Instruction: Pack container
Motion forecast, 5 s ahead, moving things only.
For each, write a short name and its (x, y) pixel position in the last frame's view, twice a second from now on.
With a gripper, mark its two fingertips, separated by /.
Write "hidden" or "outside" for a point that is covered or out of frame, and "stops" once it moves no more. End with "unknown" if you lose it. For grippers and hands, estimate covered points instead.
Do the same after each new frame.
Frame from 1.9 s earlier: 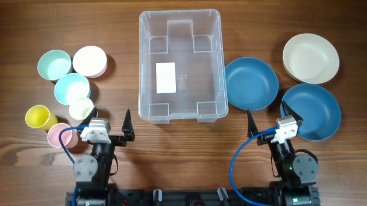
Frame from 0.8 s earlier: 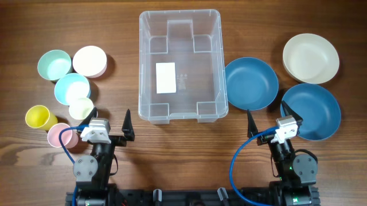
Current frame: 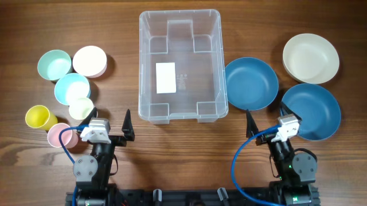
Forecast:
large dark blue bowl: (251, 84) (251, 84) (251, 84) (251, 84) (251, 84) (250, 77) (249, 70) (245, 30) (181, 42) (182, 55) (182, 57)
robot's left gripper: (96, 108)/(127, 110) (94, 107)/(123, 104) (92, 97)/(123, 90) (95, 99)/(125, 91) (96, 99)/(126, 91) (96, 99)/(126, 91) (96, 99)/(126, 91) (96, 99)/(126, 91) (84, 99)/(116, 88) (76, 101)/(110, 90) (76, 101)/(110, 90)
robot's right gripper: (249, 111)/(279, 103) (257, 90)/(286, 90) (266, 76)/(297, 79) (269, 68)/(295, 73) (266, 78)/(282, 82) (273, 80)/(273, 80) (275, 75)/(276, 75) (275, 26)/(275, 26) (208, 33)/(208, 33) (201, 39)/(207, 37) (308, 6)/(331, 14)

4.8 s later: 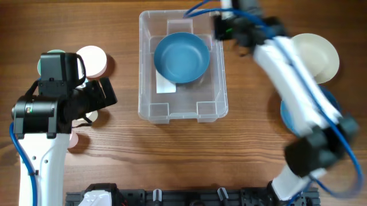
large cream bowl: (311, 58) (311, 58) (311, 58) (312, 59) (313, 61) (261, 52) (209, 43) (185, 53) stops
robot's right gripper: (223, 19)/(243, 17) (286, 47)/(309, 53) (277, 60)/(292, 63) (283, 60)/(284, 60) (286, 54)/(287, 55) (241, 15)/(241, 14) (172, 60)/(172, 60) (169, 61)/(175, 52) (309, 45)/(334, 70) (285, 86)/(300, 105) (285, 95)/(290, 102)

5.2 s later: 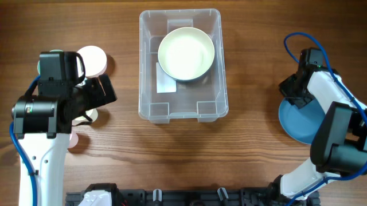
large dark blue bowl: (308, 117) (309, 90) hidden (185, 45) (185, 53) stops
small pale pink bowl: (90, 62) (90, 62) (90, 62) (90, 62) (90, 62) (90, 62) (90, 62) (91, 66) (103, 61) (169, 72) (201, 90)
small light blue bowl: (72, 89) (72, 89) (72, 89) (72, 89) (72, 89) (72, 89) (72, 90) (68, 94) (64, 98) stops
robot's left gripper: (76, 98)/(109, 87) (76, 98)/(109, 87) (76, 98)/(109, 87) (76, 98)/(109, 87) (76, 98)/(109, 87) (75, 95)/(108, 84) (88, 69)/(113, 59) (106, 68)/(109, 66) (110, 47)/(110, 47) (200, 76)/(200, 76) (221, 94)/(221, 94)
robot's right gripper: (288, 97)/(289, 99) (289, 71)/(290, 71) (204, 30)/(204, 29) (172, 62)/(173, 61) (187, 43)/(200, 31) (285, 49)/(310, 61) (282, 49)/(307, 61) (281, 49)/(306, 61) (281, 49)/(306, 60) (285, 50)/(310, 62) (287, 51)/(312, 63)

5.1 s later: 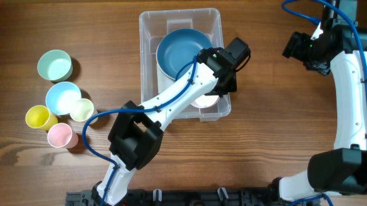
small mint green bowl: (55, 65) (55, 65) (55, 65) (55, 65) (55, 65) (55, 65) (55, 65) hidden (55, 65) (57, 66) (62, 67)
robot's left gripper: (221, 90)/(221, 90) (207, 77)/(214, 76) (202, 60)/(202, 60) (207, 67)/(207, 67) (209, 73)/(209, 73) (151, 27)/(151, 27) (158, 44)/(158, 44) (142, 28)/(147, 27) (44, 60)/(61, 42) (72, 63)/(77, 58) (75, 64)/(75, 64)

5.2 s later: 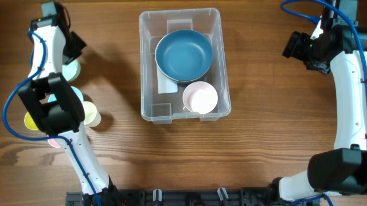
small mint green bowl: (64, 68) (151, 67) (191, 86) (200, 95) (201, 97) (201, 97) (201, 97) (201, 97) (201, 97) hidden hidden
small light blue bowl: (65, 102) (65, 102) (65, 102) (65, 102) (65, 102) (67, 101) (96, 84) (132, 63) (196, 95) (202, 96) (202, 96)
robot's left gripper: (76, 59)/(76, 59) (177, 63)/(177, 63) (212, 90)/(212, 90) (194, 83)/(202, 84) (57, 87)/(70, 71) (78, 91)/(83, 85) (82, 91)/(82, 91) (151, 53)/(151, 53) (214, 93)/(215, 93) (89, 69)/(107, 60) (83, 118)/(95, 104)

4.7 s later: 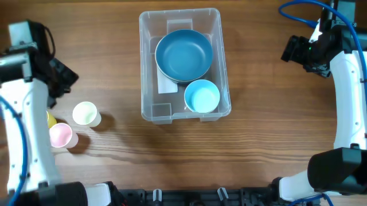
pale green cup: (87, 114) (87, 114) (87, 104) (129, 100) (167, 98) stops
robot's left gripper: (53, 97)/(68, 81) (86, 115)/(97, 104) (96, 114)/(96, 113) (169, 77)/(169, 77) (176, 101)/(180, 100) (82, 76)/(92, 70) (75, 133)/(82, 123) (75, 125)/(82, 117) (70, 132)/(77, 123) (77, 111)/(77, 111) (172, 79)/(172, 79)

